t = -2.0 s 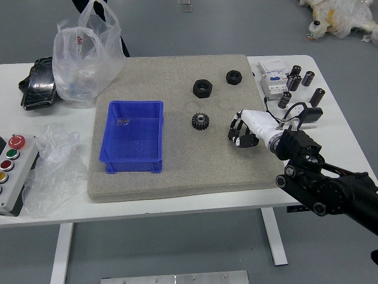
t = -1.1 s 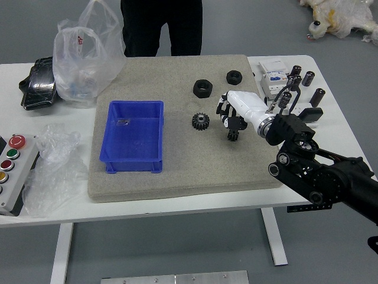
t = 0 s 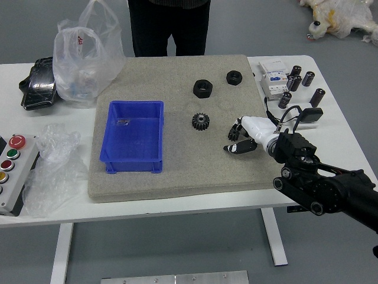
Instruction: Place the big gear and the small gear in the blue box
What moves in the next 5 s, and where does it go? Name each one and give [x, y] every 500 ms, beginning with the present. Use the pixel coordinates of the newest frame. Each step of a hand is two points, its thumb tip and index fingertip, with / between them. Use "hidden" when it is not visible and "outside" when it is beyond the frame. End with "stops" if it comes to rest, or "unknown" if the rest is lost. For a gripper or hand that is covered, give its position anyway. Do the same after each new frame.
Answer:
small black gear: [233, 135] [233, 134] [229, 131] [196, 120] [159, 122] [135, 139] [121, 143] stops
metal valve with white ends: hidden hidden hidden hidden hidden hidden hidden [178, 16] [140, 76] stops
white and black robot hand: [224, 149]/[233, 128] [232, 143]/[233, 128] [229, 141]/[229, 125] [196, 129]/[196, 114] [163, 128]/[160, 111] [148, 136]/[141, 118] [150, 134]/[142, 111] [184, 115]/[185, 89] [180, 126]/[191, 100] [189, 129]/[197, 103] [197, 128]/[198, 109]
human hand on the left: outside outside outside outside outside outside outside [175, 14]/[168, 17] [147, 67]/[134, 73] [173, 50]/[161, 56] [266, 42]/[260, 47]
human hand on the right: outside outside outside outside outside outside outside outside outside [271, 33]/[275, 38] [291, 63]/[301, 71]

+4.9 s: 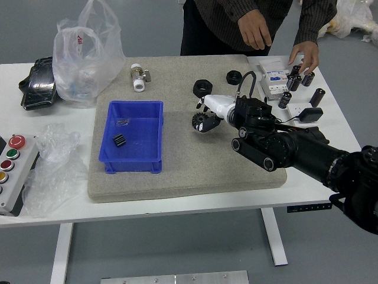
big black gear: [200, 121] [200, 123] [197, 125] [193, 128] [187, 122] [164, 109] [147, 126] [132, 150] [119, 158] stops
tall dark brown capacitor: [317, 98] [317, 98] [317, 98] [317, 98] [317, 98] [317, 98] [317, 98] [316, 98] [306, 93] stops
white and black robot hand: [196, 127]/[197, 107] [201, 131]/[201, 113] [196, 133]/[196, 116] [193, 135]/[192, 118] [187, 129]/[185, 113] [165, 118]/[161, 99] [150, 136]/[142, 116] [143, 150]/[132, 126] [143, 129]/[135, 102] [175, 94]/[174, 74] [246, 98]/[235, 90]
human hand on the left: [270, 45]/[263, 49] [252, 33]/[250, 40] [240, 28]/[237, 35] [238, 27]/[235, 35] [238, 29]/[235, 36] [240, 30]/[237, 38] [238, 29]/[235, 37] [237, 28]/[233, 36] [234, 27]/[230, 35] [232, 26]/[228, 34] [226, 22]/[222, 30]
human hand on the right: [289, 63]/[299, 72] [296, 63]/[304, 69] [291, 69]/[301, 77] [289, 73]/[301, 87] [294, 76]/[298, 89] [294, 74]/[300, 88] [291, 66]/[301, 86] [304, 78]/[313, 94] [308, 65]/[320, 76] [279, 57]/[290, 69] [300, 83]/[307, 97]

